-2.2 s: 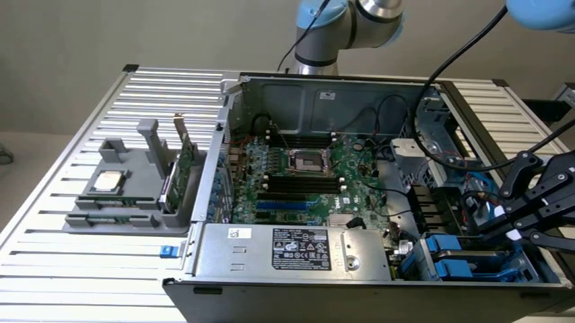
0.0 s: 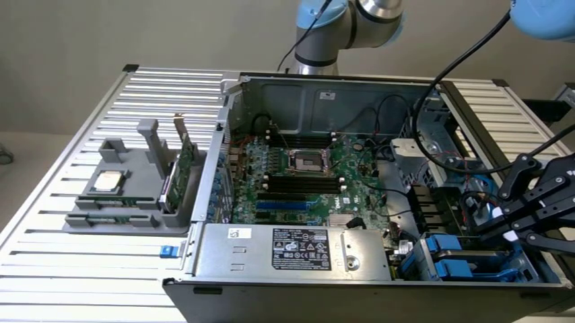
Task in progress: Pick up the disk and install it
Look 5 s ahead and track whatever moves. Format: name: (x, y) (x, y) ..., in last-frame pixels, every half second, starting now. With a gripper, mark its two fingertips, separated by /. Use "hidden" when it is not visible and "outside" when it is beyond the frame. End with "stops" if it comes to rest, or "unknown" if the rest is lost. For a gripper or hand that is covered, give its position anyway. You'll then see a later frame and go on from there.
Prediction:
gripper: (486, 240)/(483, 234) (486, 240)/(483, 234) (486, 240)/(483, 235) (486, 241)/(482, 234) (489, 245)/(481, 230) (488, 245)/(480, 230) (487, 244)/(480, 229) (487, 243)/(480, 228) (489, 241)/(481, 226) (488, 239)/(481, 224) (483, 238)/(475, 222)

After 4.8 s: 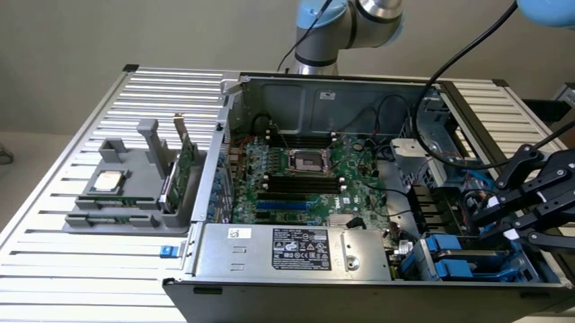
gripper: (485, 238)/(477, 223) (479, 236)/(472, 221) (474, 233)/(467, 218) (467, 230)/(462, 219) (456, 225)/(455, 225) (447, 226)/(447, 226) (443, 227)/(442, 226) (442, 228)/(442, 228) (442, 229)/(442, 229) (444, 228)/(444, 228) (448, 226)/(448, 226)

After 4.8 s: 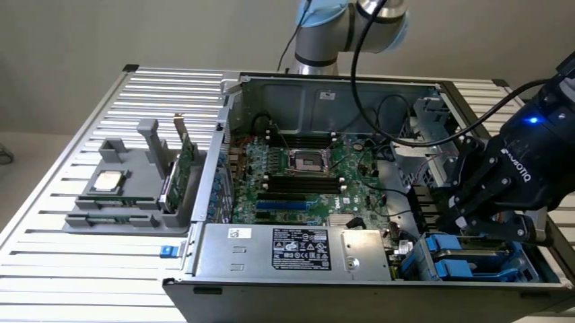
gripper: (447, 227)/(446, 226) (451, 226)/(451, 225) (456, 226)/(456, 226) (457, 226)/(456, 226) (457, 226)/(456, 226) (457, 226)/(456, 226) (455, 224)/(455, 223) (454, 218)/(454, 217) (463, 213)/(463, 212) (470, 212)/(470, 212) (474, 217)/(467, 203)

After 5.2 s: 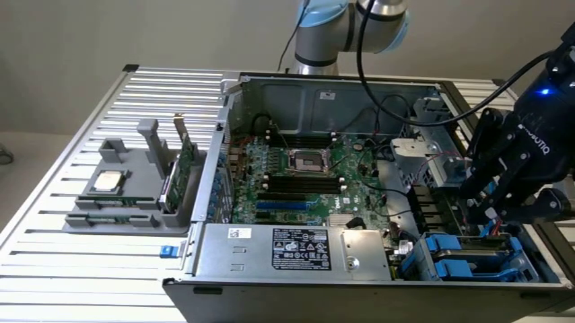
gripper: (475, 217)/(466, 199) (478, 213)/(466, 190) (483, 209)/(472, 187) (492, 211)/(479, 189) (496, 213)/(482, 191) (500, 215)/(486, 193) stops

